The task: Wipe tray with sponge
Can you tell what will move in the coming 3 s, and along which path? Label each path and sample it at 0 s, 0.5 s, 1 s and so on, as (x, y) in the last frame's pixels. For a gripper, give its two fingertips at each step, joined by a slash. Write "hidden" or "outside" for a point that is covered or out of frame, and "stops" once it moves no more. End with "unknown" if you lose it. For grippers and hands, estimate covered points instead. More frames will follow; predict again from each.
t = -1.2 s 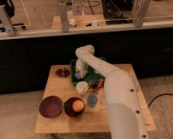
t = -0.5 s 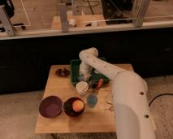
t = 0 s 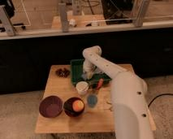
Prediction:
blue-gray sponge: (86, 77) (83, 77) (80, 77) (83, 78) (88, 78) (83, 75) (77, 75)
robot's right gripper: (86, 76)/(86, 76) (82, 73)/(82, 72) (79, 75)/(78, 74) (84, 78)/(83, 78) (89, 77)/(89, 76) (83, 74)/(82, 73) (76, 76)/(76, 76)

